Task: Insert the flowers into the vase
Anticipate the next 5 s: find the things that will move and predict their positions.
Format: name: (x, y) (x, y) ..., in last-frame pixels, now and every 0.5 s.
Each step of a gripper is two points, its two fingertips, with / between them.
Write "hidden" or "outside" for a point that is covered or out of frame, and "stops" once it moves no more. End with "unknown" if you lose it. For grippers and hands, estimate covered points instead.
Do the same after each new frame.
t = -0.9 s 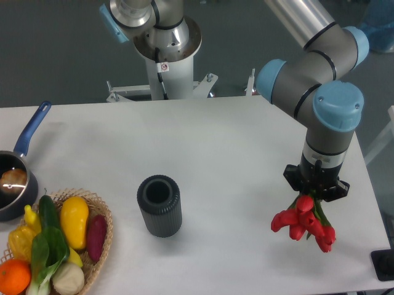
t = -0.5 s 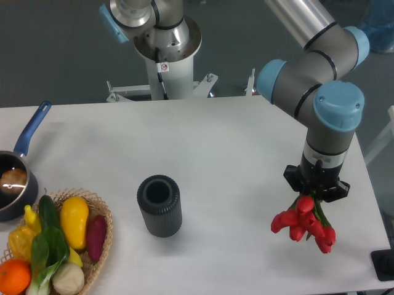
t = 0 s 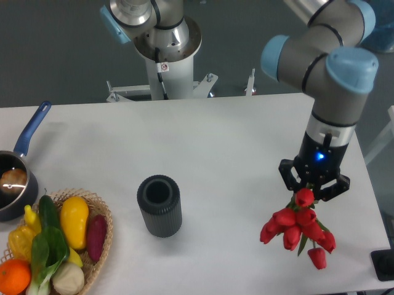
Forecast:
red tulip bouquet: (298, 226) (262, 215) (230, 186) (198, 157) (181, 152) (172, 157) (175, 167) (177, 177) (172, 185) (166, 194) (162, 194)
gripper: (305, 206)/(305, 206) (266, 203)/(266, 203) (239, 161)/(239, 161) (198, 156)/(198, 156) (181, 150)/(181, 150) (172, 160)/(172, 160) (175, 164)/(175, 164) (178, 176)/(178, 176) (172, 182)/(172, 182) (168, 191)/(167, 190) (183, 204)/(159, 172)

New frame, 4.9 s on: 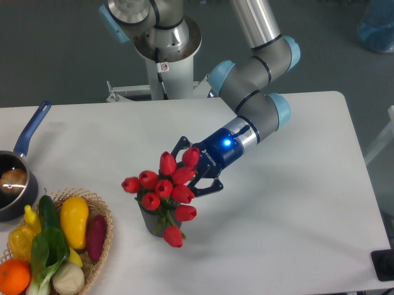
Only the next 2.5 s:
red tulip bouquet: (163, 194) (160, 193) (160, 186) (162, 183) stops
gripper: (178, 202)/(159, 177) (197, 198)/(169, 166) (212, 171)/(180, 139) (207, 170)/(175, 138) (280, 157)/(238, 135) (332, 162)/(291, 148)

